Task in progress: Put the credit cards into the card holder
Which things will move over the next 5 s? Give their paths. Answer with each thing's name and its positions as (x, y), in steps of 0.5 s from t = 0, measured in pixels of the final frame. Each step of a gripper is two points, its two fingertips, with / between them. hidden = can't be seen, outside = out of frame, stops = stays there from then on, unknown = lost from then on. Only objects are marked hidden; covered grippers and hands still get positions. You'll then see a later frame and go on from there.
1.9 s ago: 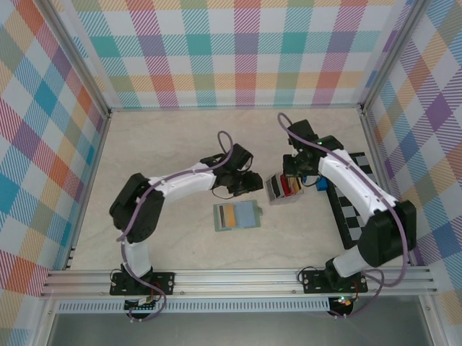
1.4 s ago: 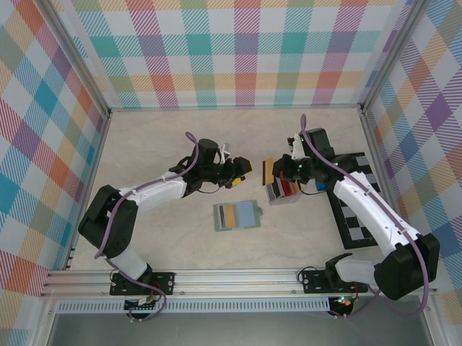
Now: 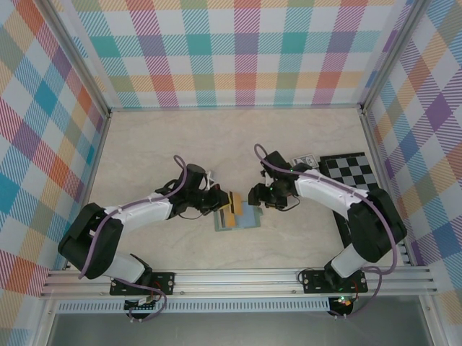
gold credit card: (235, 203) (235, 207) (235, 211) (236, 214) (239, 215) (242, 215) stops
robot's left gripper: (230, 202)/(230, 202) (228, 208)/(228, 208) (229, 212)/(229, 212) (232, 213)/(232, 213) (234, 214)/(234, 214) (236, 215)/(236, 215) (240, 216)/(242, 215) (238, 214)/(247, 212) (232, 207)/(243, 204) (240, 193)/(252, 189) (236, 194)/(247, 189)
robot's right gripper: (252, 203)/(266, 205) (253, 211)/(267, 212) (256, 211)/(263, 212) (257, 213)/(261, 214) (257, 214)/(260, 214) (257, 214)/(259, 214) (256, 214)/(259, 215) (255, 214)/(259, 214) (266, 198)/(275, 199) (275, 181)/(282, 181) (274, 184)/(282, 182)

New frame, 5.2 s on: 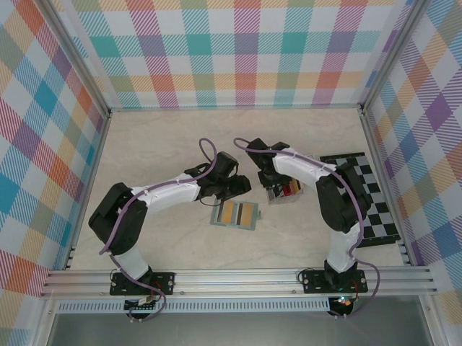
clear plastic card box: (284, 187) (286, 187) (288, 187) (291, 187) (293, 187) (285, 187) (273, 187) stops
black credit card with white print: (276, 187) (278, 187) (281, 187) (283, 187) (285, 187) (277, 186) (265, 186) stops
plain black credit card: (276, 187) (279, 187) (282, 187) (284, 187) (286, 187) (278, 186) (266, 186) stops
robot's left gripper: (236, 193)/(248, 189) (236, 193)/(248, 189) (236, 193)/(248, 189) (236, 193)/(248, 189) (236, 194)/(248, 189) (236, 194)/(248, 189) (235, 192)/(246, 188) (237, 185)/(247, 177) (248, 183)/(258, 175) stops
robot's right gripper: (274, 184)/(282, 182) (280, 183)/(286, 181) (280, 182)/(287, 180) (282, 182)/(289, 180) (284, 184)/(291, 181) (282, 185)/(288, 183) (263, 184)/(269, 183) stops

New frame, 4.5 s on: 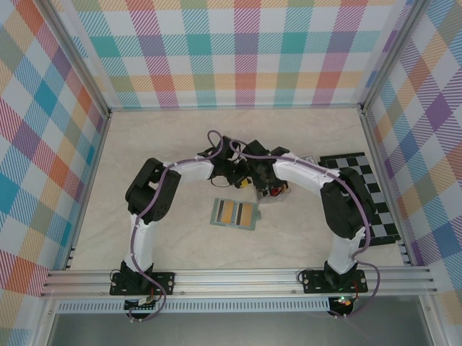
black credit card with white print: (264, 186) (266, 186) (268, 187) (268, 187) (268, 183) (268, 174) (268, 164) (263, 158) (257, 156) stops
plain black credit card: (265, 186) (267, 186) (269, 187) (269, 187) (269, 183) (269, 174) (268, 164) (263, 158) (257, 156) stops
robot's left gripper: (250, 182)/(258, 175) (250, 181)/(258, 175) (251, 181)/(258, 176) (251, 181)/(258, 176) (251, 181)/(258, 176) (249, 182)/(258, 176) (239, 172)/(250, 162) (248, 161)/(254, 149) (256, 152)/(257, 151) stops
robot's right gripper: (263, 186)/(271, 184) (264, 186)/(272, 184) (267, 184)/(274, 182) (268, 184)/(273, 182) (269, 182)/(271, 181) (271, 180)/(271, 180) (278, 175)/(278, 175) (268, 157)/(268, 157) (264, 157)/(264, 157) (258, 157)/(261, 160) (260, 157)/(262, 158)

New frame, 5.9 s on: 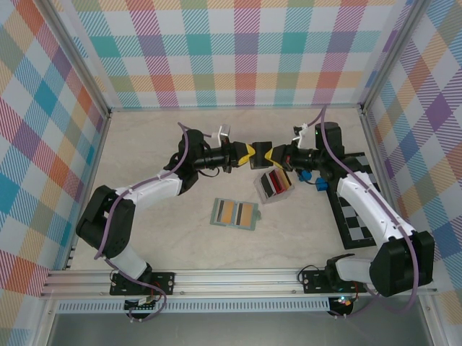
black credit card with white print: (258, 157) (257, 159) (244, 172) (239, 178) (237, 180) (239, 181) (244, 177) (247, 174) (249, 177) (252, 190) (255, 207)
plain black credit card: (263, 154) (268, 154) (267, 173) (267, 180) (268, 183) (268, 186) (267, 187) (267, 187) (267, 187) hidden hidden
robot's left gripper: (255, 153)/(255, 152) (253, 155)/(253, 154) (238, 167)/(238, 167) (231, 177)/(231, 177) (232, 177)/(232, 177) (235, 176)/(235, 176) (241, 172)/(241, 172) (243, 170)/(243, 170) (239, 174)/(243, 170) (212, 199)/(225, 192) (208, 211)/(222, 205)
robot's right gripper: (268, 156)/(268, 157) (272, 155)/(272, 155) (272, 171)/(272, 171) (272, 182)/(272, 182) (268, 183)/(268, 183) (267, 182)/(274, 181) (256, 173)/(264, 176) (248, 172)/(251, 174) (250, 172)/(250, 172) (251, 199)/(251, 199) (259, 210)/(259, 210)

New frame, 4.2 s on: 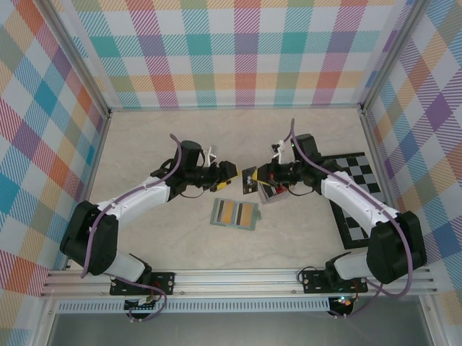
gold credit card: (245, 214) (245, 214) (245, 214) (245, 213) (244, 210) (240, 209) (232, 211) stops
black credit card with white print: (250, 180) (253, 197) (256, 214) (254, 212) (251, 208) (246, 208) (243, 209) stops
robot's left gripper: (230, 181)/(239, 174) (208, 206)/(222, 200) (208, 213)/(222, 208) (212, 214)/(222, 211) (217, 215)/(224, 213) (218, 216)/(224, 214) (211, 210)/(220, 207) (217, 214)/(227, 210) (220, 216)/(225, 214) stops
robot's right gripper: (253, 178)/(253, 178) (256, 205)/(256, 205) (258, 210)/(258, 210) (255, 208)/(255, 208) (252, 205)/(252, 205) (248, 204)/(248, 204) (246, 205)/(246, 205) (245, 208)/(246, 208) (245, 207)/(246, 207) (248, 208)/(248, 208) (244, 209)/(244, 209)

